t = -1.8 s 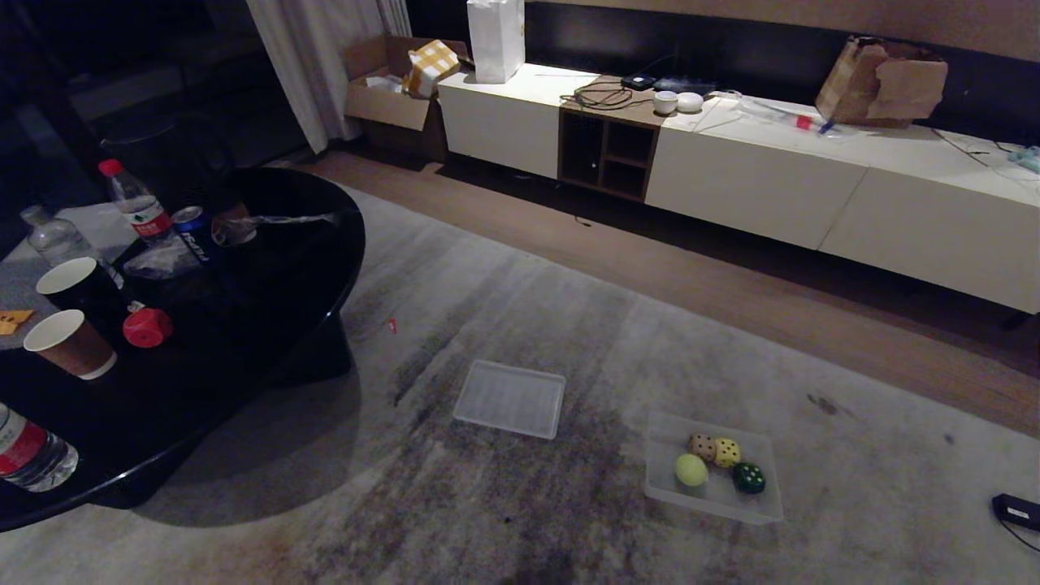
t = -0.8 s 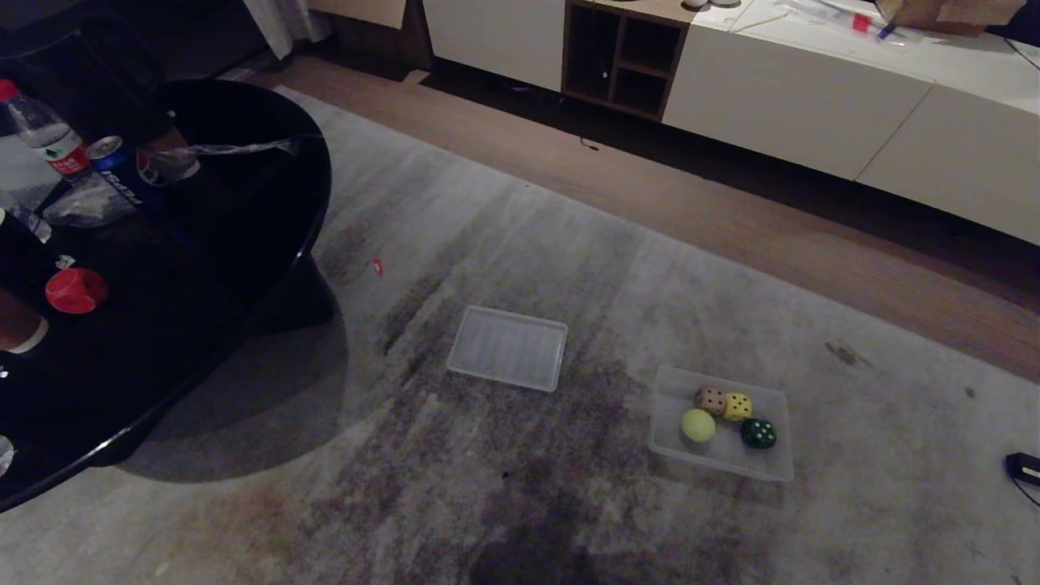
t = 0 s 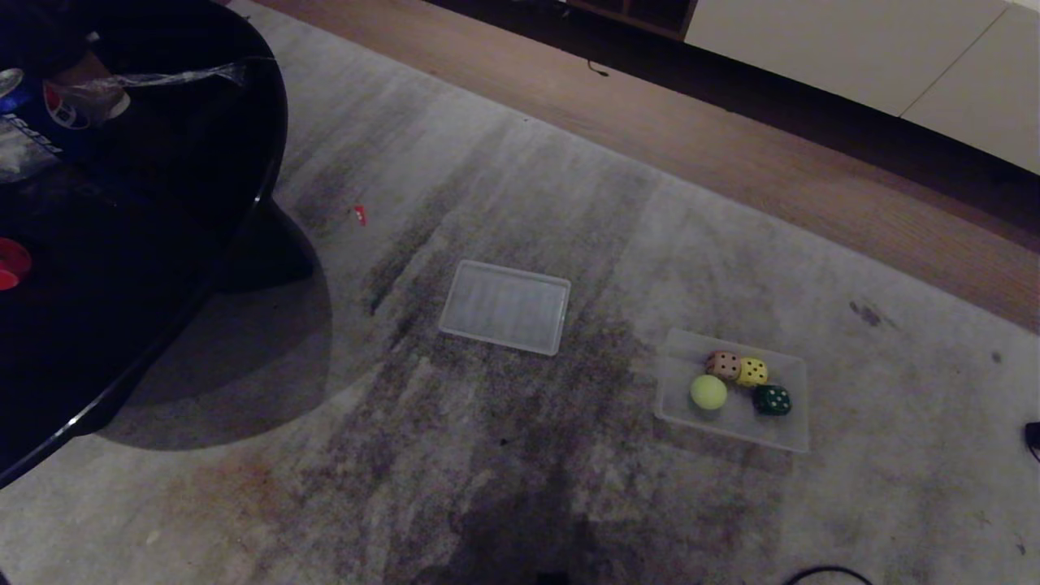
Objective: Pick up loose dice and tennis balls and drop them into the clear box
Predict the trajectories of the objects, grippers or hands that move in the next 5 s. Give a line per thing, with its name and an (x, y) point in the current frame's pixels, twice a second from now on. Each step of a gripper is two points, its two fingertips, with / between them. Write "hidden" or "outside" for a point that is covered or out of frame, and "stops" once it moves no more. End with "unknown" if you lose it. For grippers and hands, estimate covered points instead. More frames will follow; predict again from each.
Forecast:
yellow-green tennis ball: (709, 392) (717, 372) (730, 353) (743, 334) (762, 316) (785, 298) (809, 283) stops
robot's right gripper: outside outside outside outside outside outside outside outside outside (947, 407)/(1004, 422) (871, 338)/(917, 356)

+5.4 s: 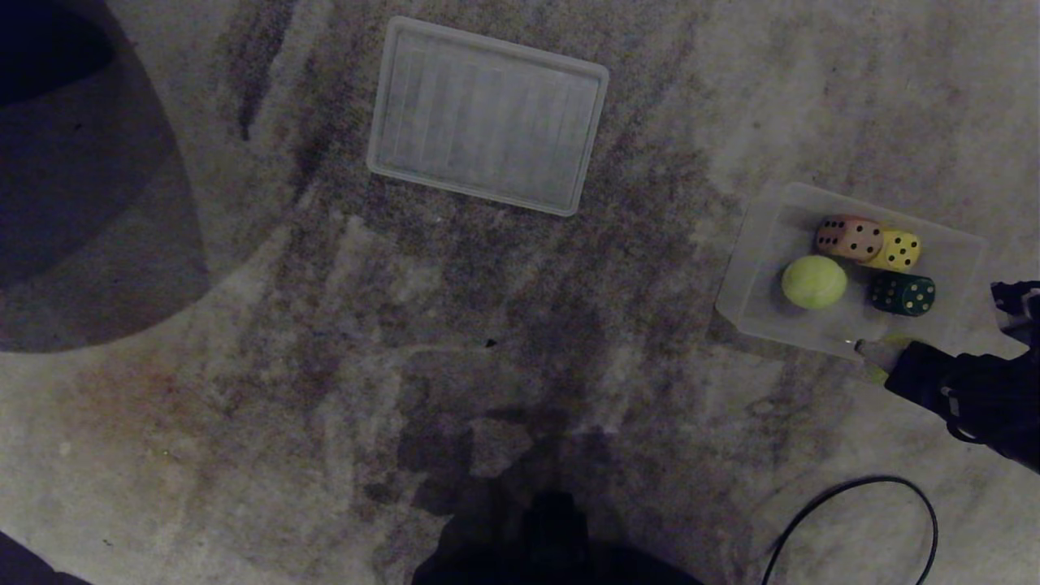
yellow-green tennis ball: (899, 362) (842, 321) (841, 312) stops
yellow-green tennis ball: (812, 281) (805, 274) (800, 271) stops
robot's right gripper: (867, 351)/(919, 373) (880, 346)/(953, 379) (889, 374)/(968, 406) (943, 481)/(970, 486) outside outside outside stops

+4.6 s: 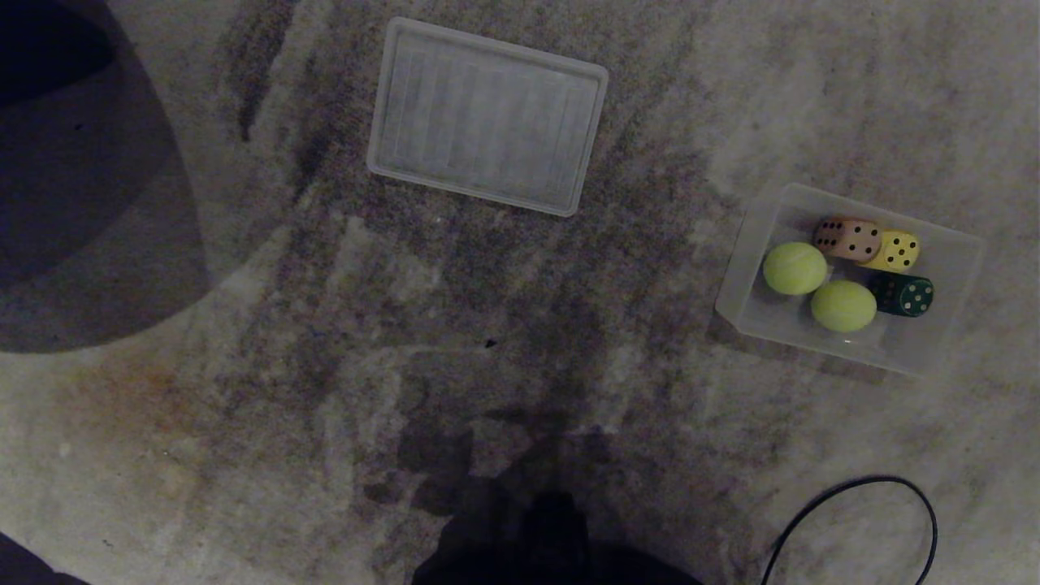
yellow-green tennis ball: (843, 305) (843, 306) (832, 310) (806, 326) (783, 343) (765, 360) (751, 379) (741, 397) (732, 416) (726, 437) (720, 458)
yellow-green tennis ball: (795, 268) (794, 269) (783, 275) (759, 294) (738, 312) (723, 331) (710, 351) (701, 371) (693, 392) (687, 413) (681, 435)
red die: hidden hidden hidden hidden hidden hidden hidden hidden (22, 270) (64, 287) (106, 304)

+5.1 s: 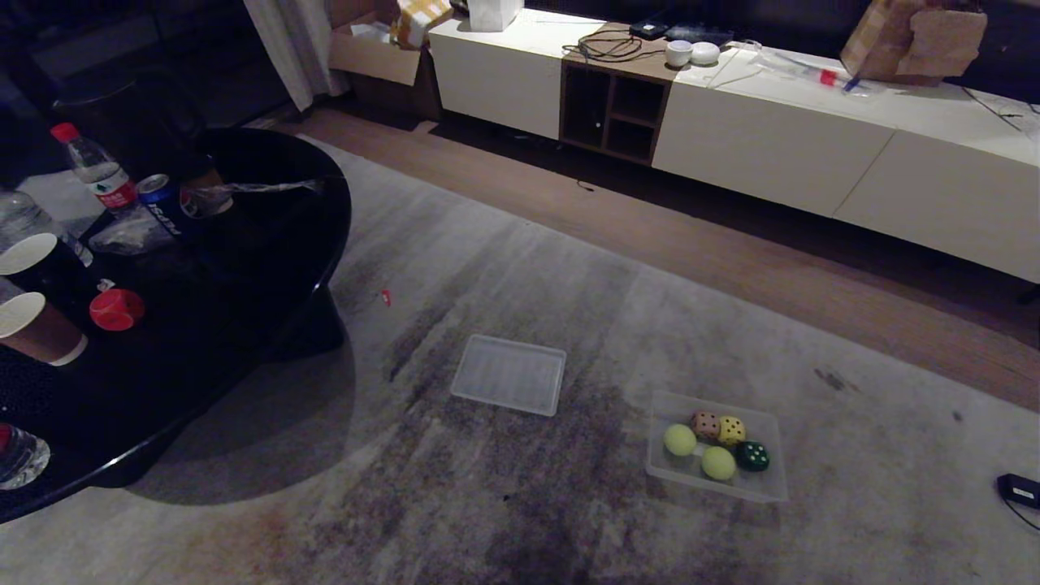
yellow-green tennis ball: (718, 463) (716, 486) (713, 510) (714, 520) (723, 525) hidden hidden hidden hidden hidden hidden
yellow-green tennis ball: (679, 440) (677, 463) (674, 486) (675, 498) (684, 502) (782, 556) hidden hidden hidden hidden hidden
red die: (117, 309) (148, 329) (176, 346) (185, 354) (203, 348) (342, 303) (467, 276) (529, 274) (553, 281) (578, 288) (590, 310)

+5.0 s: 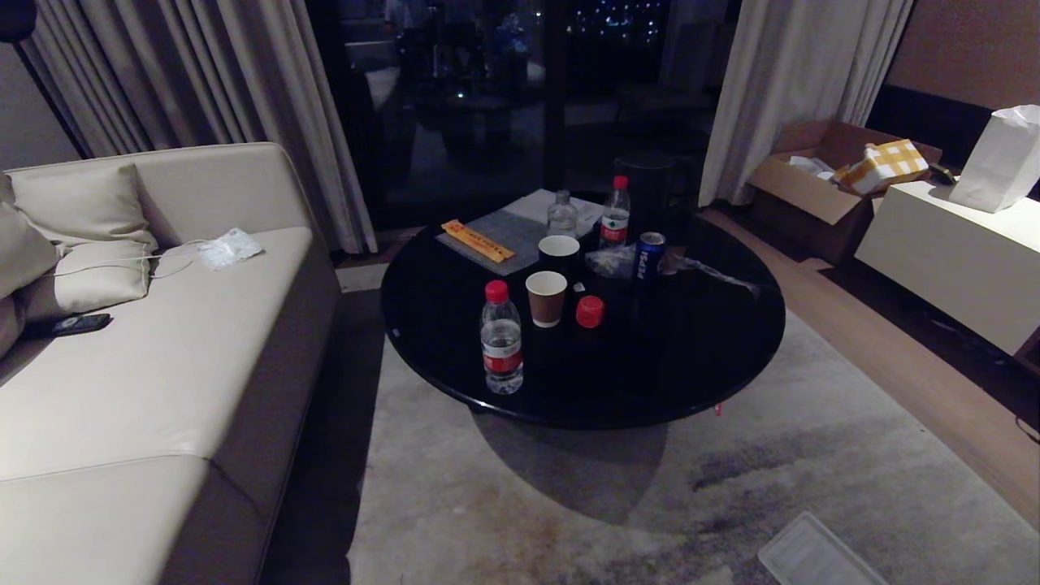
red die: (590, 310) (597, 344) (606, 384) (616, 427) (621, 448) (623, 446) (626, 443) (632, 437) stops
robot's right gripper: outside outside outside outside outside outside outside outside outside (1021, 521)/(1022, 520) (842, 426)/(843, 426)

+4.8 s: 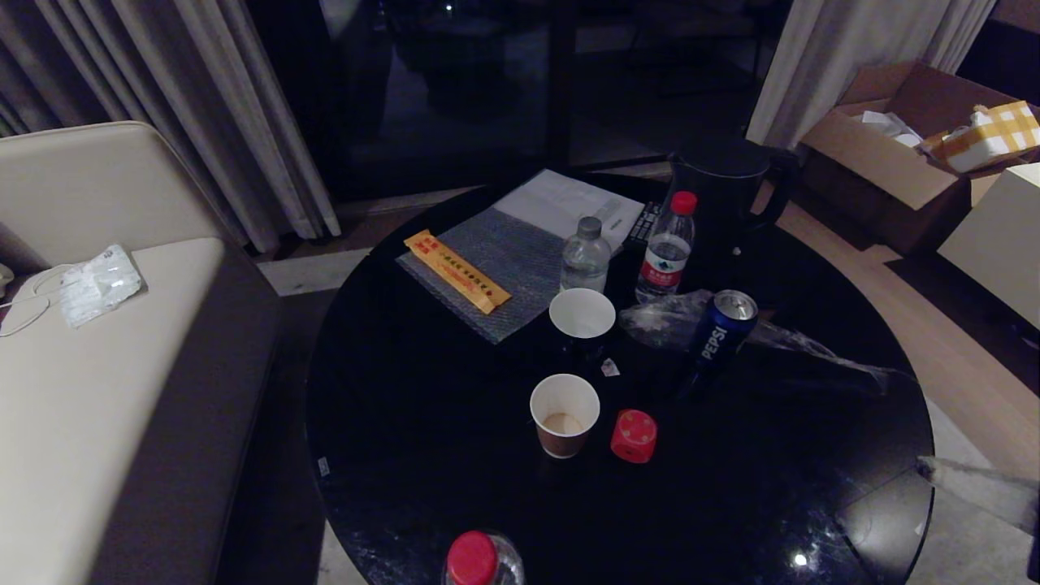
red die: (634, 435) (634, 435) (634, 435) (634, 435) (634, 435) (634, 435) (639, 433) (658, 425) (677, 417) hidden hidden
robot's right gripper: (918, 456)/(919, 456) (752, 394)/(753, 394) (679, 404)/(706, 393) (650, 430)/(686, 398) (637, 469)/(666, 418) (616, 445)/(647, 391) (614, 449)/(645, 395) (620, 442)/(639, 408) (648, 429)/(669, 405) (793, 461)/(829, 445) outside/(1027, 583)

